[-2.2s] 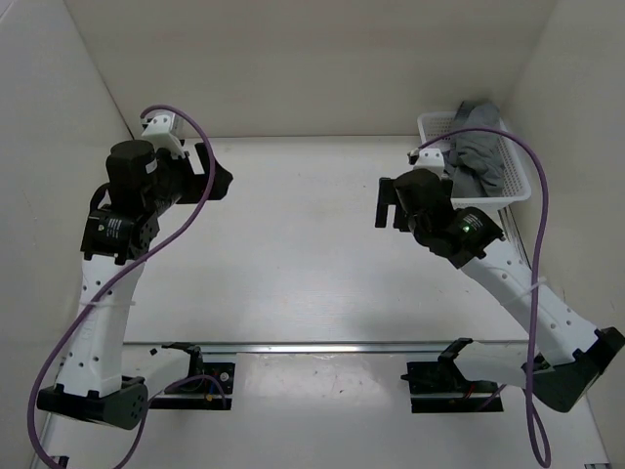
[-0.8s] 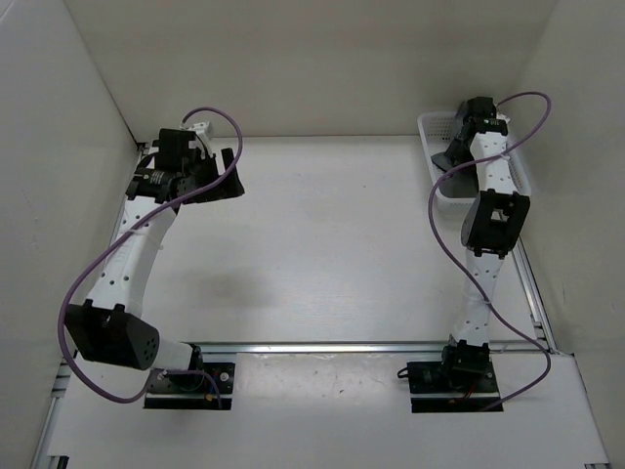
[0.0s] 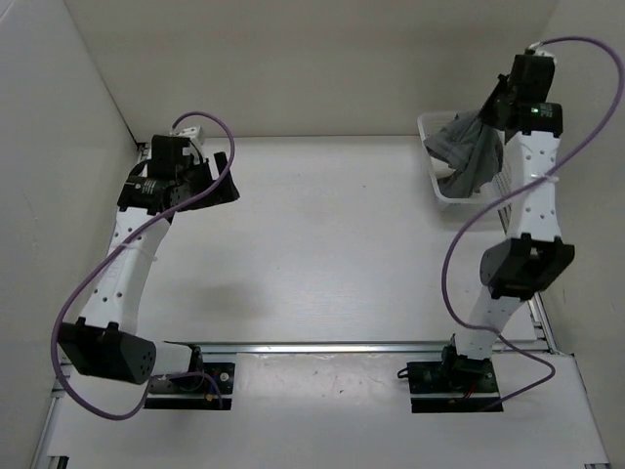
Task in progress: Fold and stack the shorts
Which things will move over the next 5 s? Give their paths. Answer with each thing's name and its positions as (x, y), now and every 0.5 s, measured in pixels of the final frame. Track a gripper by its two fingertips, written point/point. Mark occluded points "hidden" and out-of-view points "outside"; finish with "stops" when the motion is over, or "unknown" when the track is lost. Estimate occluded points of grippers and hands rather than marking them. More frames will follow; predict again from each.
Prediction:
grey shorts: (469, 151) (399, 175) (358, 240) (346, 273) (345, 271) (339, 268) (313, 258) (294, 244) (279, 223) (277, 193) (307, 213)
robot's left gripper: (206, 201)/(238, 194) (191, 194)/(223, 183) (227, 216)/(250, 208) (291, 303)/(321, 300) (305, 310)/(326, 309) (283, 253)/(283, 253) (274, 227)/(275, 227) (266, 212)/(266, 212) (257, 203)/(257, 203) (225, 125)/(225, 125) (296, 232)/(323, 230)
robot's right gripper: (485, 115)/(485, 115) (447, 69)/(447, 69) (377, 183)/(390, 185) (379, 250)/(398, 254) (375, 248)/(396, 253) (345, 257)/(367, 258) (321, 269)/(341, 266) (295, 278)/(316, 269) (290, 255)/(290, 255) (332, 111)/(332, 111) (417, 205)/(450, 213)

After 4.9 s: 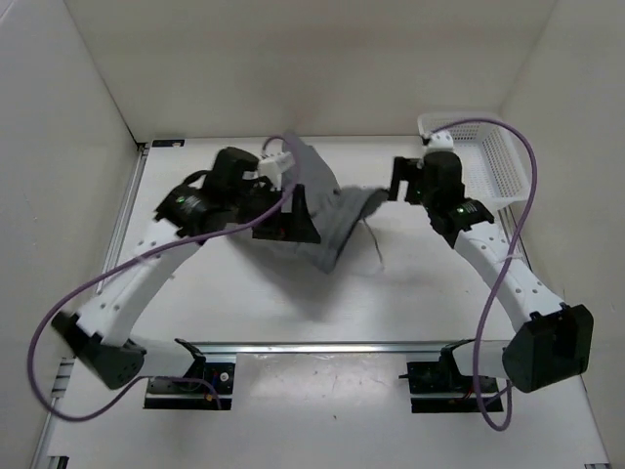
grey shorts: (308, 213) (305, 213) (302, 213) (298, 198) (296, 187) (310, 230) (310, 230) (309, 230) (302, 194) (311, 206) (314, 251)
robot's left gripper: (292, 236)/(319, 237) (221, 211)/(242, 198) (207, 236)/(228, 217) (224, 212)/(224, 212) (213, 201)/(229, 190) (210, 260)/(230, 246) (214, 287)/(236, 267) (227, 276)/(227, 276) (223, 227)/(223, 227) (220, 243)/(220, 243) (219, 275)/(219, 275)
robot's right gripper: (393, 183)/(427, 183) (386, 226)/(400, 229) (306, 302)/(334, 289) (333, 272)/(333, 272) (382, 206)/(394, 204) (395, 258)/(401, 259) (373, 289)/(388, 310) (367, 278)/(372, 295) (383, 203)/(383, 203) (393, 249)/(395, 250) (382, 281)/(405, 302)

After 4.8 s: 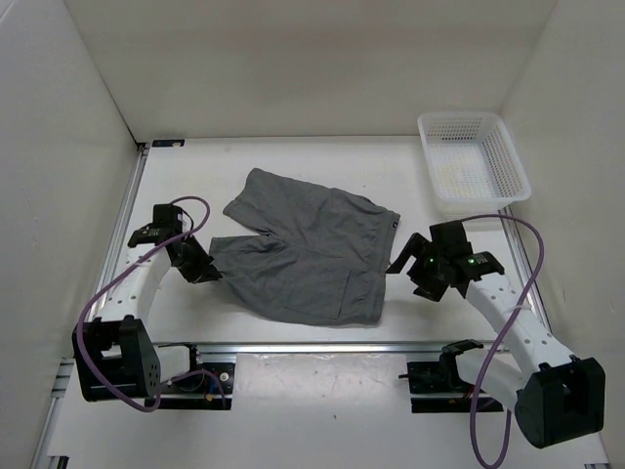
grey shorts: (314, 251) (314, 251) (314, 251) (317, 237) (319, 255) (319, 255) (319, 255) (317, 257) stops
robot's left gripper: (220, 276)/(220, 276) (217, 275)/(217, 275) (216, 275)/(216, 275) (223, 280)/(227, 276) (215, 245)/(227, 235) (228, 210)/(251, 197) (244, 184)/(267, 173) (269, 186)/(269, 186) (234, 197)/(243, 193) (225, 182)/(244, 174) (240, 197)/(240, 197)
robot's right gripper: (389, 271)/(414, 290) (371, 305)/(385, 330) (372, 314)/(372, 314) (404, 288)/(404, 288) (411, 266)/(432, 286) (406, 214)/(421, 223) (384, 184)/(404, 195) (372, 192)/(390, 200) (373, 203)/(373, 203) (376, 181)/(382, 183) (388, 187)/(402, 192)

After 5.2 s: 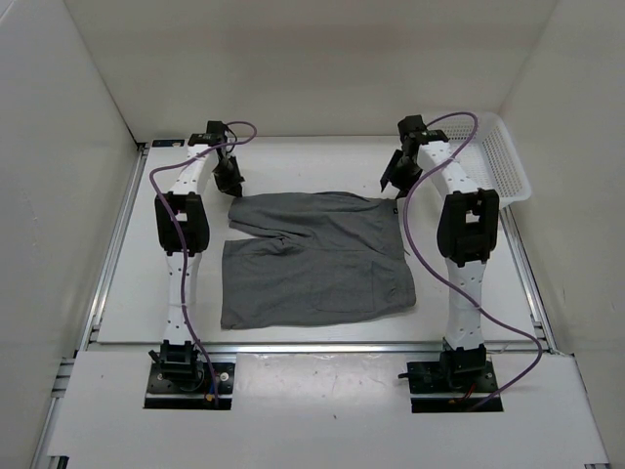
grey shorts: (315, 260) (315, 260) (315, 260) (315, 260) (314, 259) (311, 257) (309, 256) (288, 251) (288, 250) (291, 242) (298, 223)
robot's left gripper: (242, 197)/(242, 197) (242, 194)/(242, 194) (224, 198)/(246, 191) (242, 200)/(245, 199) (242, 186)/(242, 186) (244, 178)/(244, 178) (240, 179)/(240, 179) (218, 180)/(218, 180) (223, 178)/(223, 178) (223, 169)/(223, 169) (225, 153)/(225, 153)
robot's right gripper: (383, 192)/(395, 198) (376, 198)/(388, 207) (375, 201)/(387, 210) (375, 201)/(387, 210) (373, 197)/(389, 210) (375, 191)/(388, 205) (372, 197)/(382, 207) (355, 174)/(368, 187) (350, 185)/(356, 189) (360, 182)/(360, 182) (373, 160)/(373, 160)

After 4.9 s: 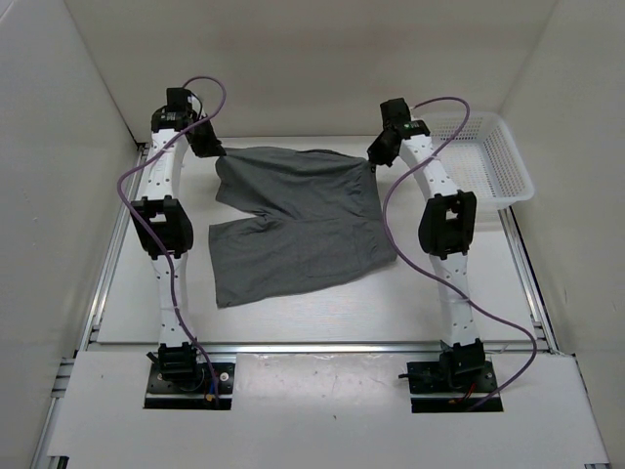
grey shorts: (298, 223) (298, 225) (299, 239) (300, 254) (300, 255) (299, 253) (301, 254) (298, 256) stops
robot's left gripper: (224, 153)/(224, 153) (219, 160)/(219, 160) (205, 274)/(231, 256) (211, 270)/(237, 255) (235, 270)/(235, 270) (231, 242)/(231, 242) (224, 272)/(228, 270) (215, 281)/(241, 267) (221, 238)/(225, 236) (214, 246)/(231, 235) (220, 241)/(220, 241)
robot's right gripper: (372, 161)/(372, 161) (376, 158)/(376, 158) (383, 246)/(410, 255) (385, 241)/(401, 249) (378, 247)/(391, 256) (383, 232)/(383, 232) (390, 243)/(394, 245) (384, 240)/(408, 252) (381, 243)/(405, 254) stops

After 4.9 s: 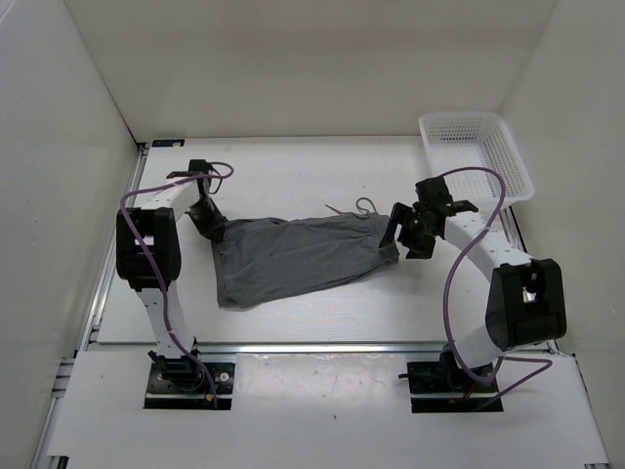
grey shorts: (296, 256) (293, 252) (292, 251) (292, 251) (296, 251) (315, 246) (315, 244) (295, 253) (288, 256) (284, 257) (277, 259)
robot's left gripper: (220, 241)/(220, 241) (208, 215)/(208, 215) (192, 229)/(217, 214) (192, 275)/(213, 256) (198, 263)/(217, 245) (220, 262)/(241, 246) (244, 249)/(261, 238) (246, 248)/(263, 237) (245, 247)/(262, 235) (220, 225)/(237, 210) (207, 228)/(224, 213)
robot's right gripper: (381, 245)/(406, 255) (381, 245)/(406, 255) (380, 245)/(407, 256) (371, 250)/(398, 262) (375, 257)/(375, 257) (404, 236)/(406, 236) (364, 199)/(366, 199) (296, 225)/(297, 225) (279, 238)/(280, 237) (278, 238)/(279, 238) (241, 254)/(265, 233)

